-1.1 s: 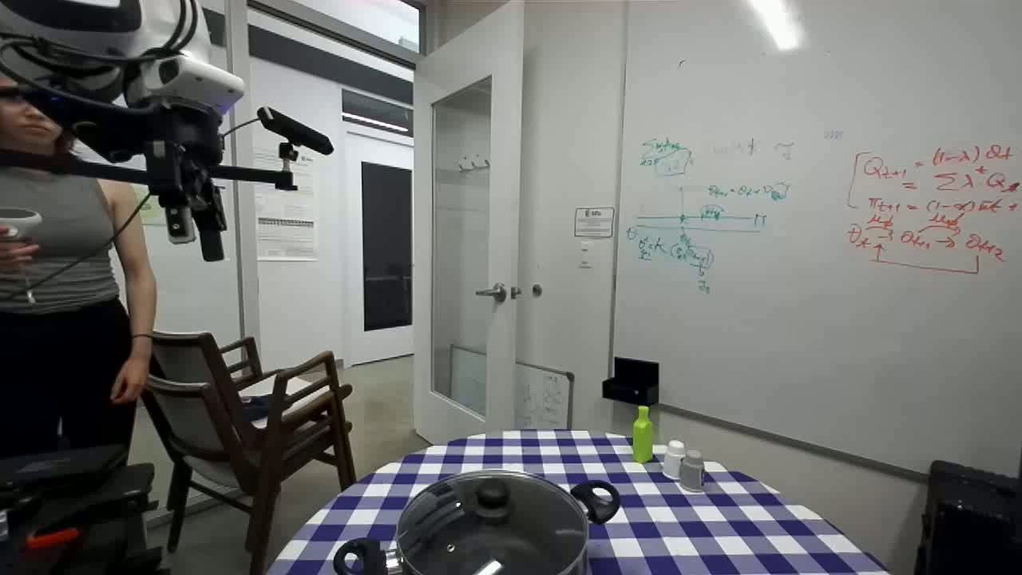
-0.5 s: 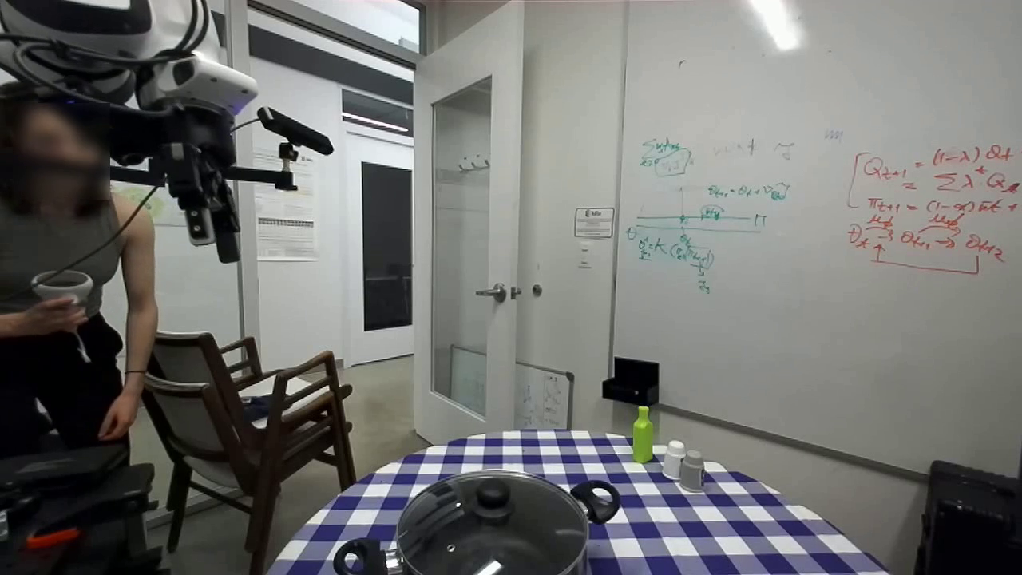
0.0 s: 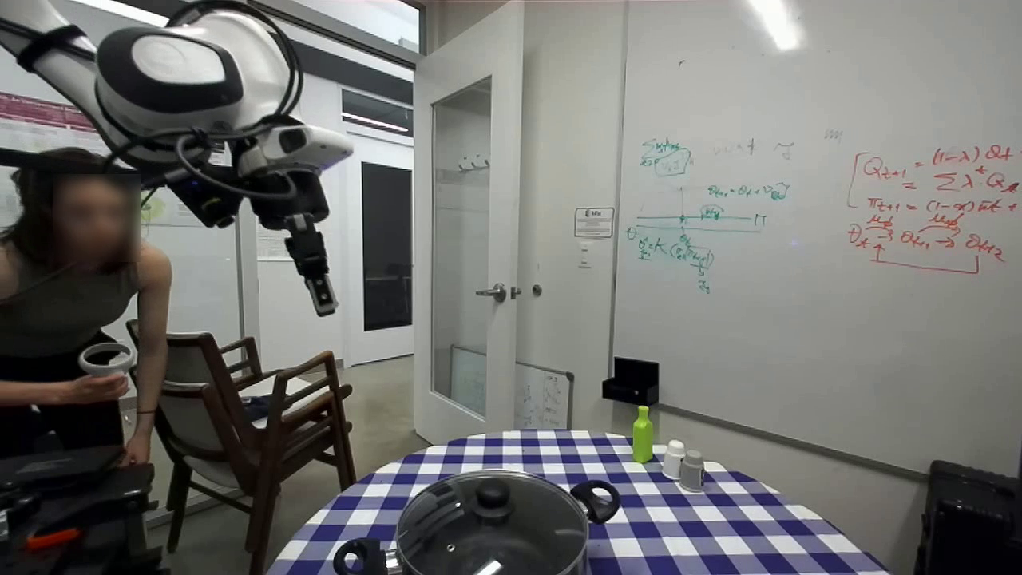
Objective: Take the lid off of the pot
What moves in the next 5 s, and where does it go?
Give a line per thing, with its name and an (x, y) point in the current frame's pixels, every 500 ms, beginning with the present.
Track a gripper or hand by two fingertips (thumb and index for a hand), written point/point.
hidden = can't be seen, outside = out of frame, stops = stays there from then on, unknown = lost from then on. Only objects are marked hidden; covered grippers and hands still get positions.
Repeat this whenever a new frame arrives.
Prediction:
glass pot lid with black knob: (492, 524) (492, 524) (492, 524) (492, 524) (493, 524) (492, 521) (473, 487) (435, 405) (418, 355) (421, 345) (435, 379)
hand on the left: (117, 377)/(128, 388) (142, 413)/(156, 421) (141, 436)/(156, 447) (129, 451)/(146, 461) (128, 446)/(146, 456) (129, 409)/(145, 421) (136, 347)/(147, 359) (158, 324)/(168, 335) (171, 318)/(182, 328) (179, 328)/(190, 339) (178, 354)/(191, 363)
hand on the right: (121, 462)/(131, 468) outside outside outside outside outside (113, 424)/(123, 430) (125, 408)/(133, 415) (123, 402)/(130, 410) (93, 409)/(102, 416) (77, 423)/(86, 430)
gripper: (330, 307)/(329, 313) (404, 386)/(384, 381) (475, 447)/(442, 434) (506, 490)/(469, 467) (518, 512)/(482, 487) (513, 505)/(493, 491) (492, 464)/(473, 454) (455, 375)/(436, 371) (439, 331)/(419, 330) (440, 317)/(421, 318) (449, 348)/(431, 347)

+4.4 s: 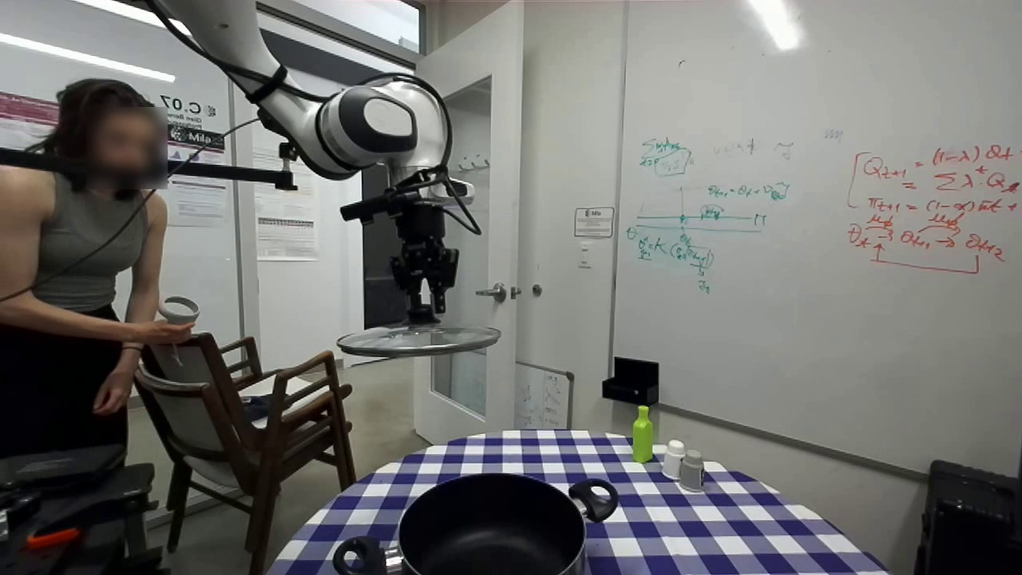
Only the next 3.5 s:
glass pot lid with black knob: (418, 339) (432, 373) (446, 407) (459, 429) (470, 450) (477, 473) (479, 484) (479, 484)
hand on the left: (179, 323)/(190, 334) (178, 349)/(191, 358) (177, 375)/(191, 383) (175, 397)/(189, 406) (170, 419)/(186, 428) (164, 433)/(180, 442) (160, 416)/(175, 426) (150, 367)/(163, 379)
hand on the right: (96, 406)/(105, 414) (81, 420)/(89, 428) (65, 435)/(73, 442) (56, 443)/(65, 449) (46, 442)/(58, 450) outside outside (51, 442)/(61, 450)
gripper: (439, 318)/(420, 318) (447, 338)/(428, 338) (462, 390)/(445, 386) (476, 407)/(459, 402) (483, 432)/(467, 426) (491, 461)/(475, 453) (492, 475)/(476, 467) (507, 442)/(477, 429)

